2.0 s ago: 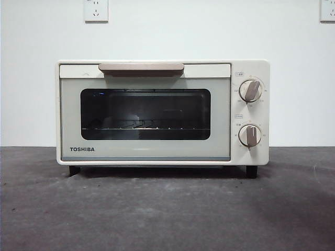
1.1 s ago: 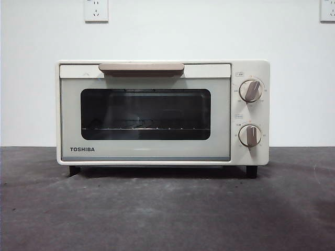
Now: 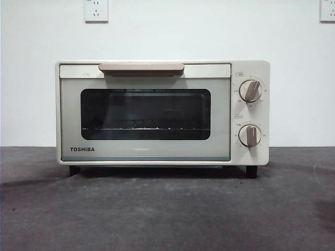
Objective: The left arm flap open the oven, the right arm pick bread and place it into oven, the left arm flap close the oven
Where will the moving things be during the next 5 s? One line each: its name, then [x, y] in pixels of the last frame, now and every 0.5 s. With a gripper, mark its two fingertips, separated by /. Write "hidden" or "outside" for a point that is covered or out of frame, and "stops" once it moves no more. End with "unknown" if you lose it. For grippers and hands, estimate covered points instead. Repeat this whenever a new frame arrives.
left gripper: outside outside outside outside outside outside outside [33, 8]/[37, 3] [85, 30]/[91, 24] [127, 61]/[131, 58] [126, 66]/[131, 63]
right gripper: outside outside outside outside outside [334, 174]/[334, 174] [333, 205]/[334, 205] outside outside outside outside

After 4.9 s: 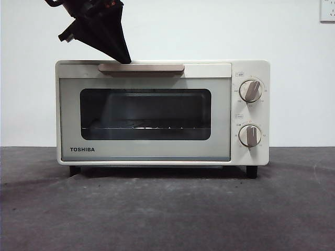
oven door with glass window: [146, 112] [144, 113] [141, 119] [139, 131] [139, 156] [139, 171] stops
golden braided bread: hidden hidden hidden hidden hidden hidden [333, 2] [273, 19] [199, 66] [179, 101] [182, 107]
left gripper: [126, 65]/[130, 62] [127, 69]/[132, 66] [114, 92]/[120, 87] [97, 119]/[103, 113] [96, 144]/[102, 139] [95, 123]/[101, 118] outside outside outside outside outside
right gripper: outside outside outside outside outside outside outside [231, 3]/[256, 28] [194, 46]/[213, 62] [178, 87]/[193, 99] [182, 95]/[196, 105]

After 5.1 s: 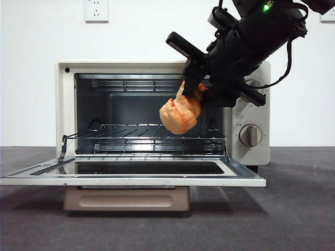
golden braided bread: [182, 108] [180, 109] [179, 118] stops
left gripper: outside outside outside outside outside [45, 35]/[48, 30] [25, 117]/[29, 112] [4, 177]/[7, 173] [4, 184]/[7, 179] [9, 170]/[12, 165] [4, 186]/[6, 183]
right gripper: [183, 95]/[196, 106] [178, 95]/[195, 108] [166, 96]/[197, 117] [166, 82]/[202, 105] [192, 42]/[234, 73] [225, 5]/[269, 45] outside outside outside outside outside

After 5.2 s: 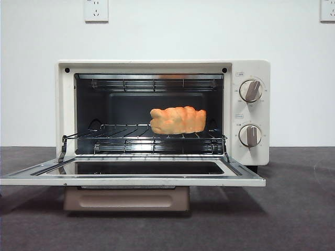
oven door with glass window: [139, 172] [138, 161] [140, 129] [143, 113] stops
golden braided bread: [178, 120] [178, 117] [178, 112] [178, 113] [178, 116] stops
left gripper: [0, 198]/[2, 195] [13, 182]/[16, 178] [37, 128]/[40, 124] [55, 78]/[57, 74] [66, 41]/[69, 38] [76, 27]/[79, 24] outside outside outside outside outside

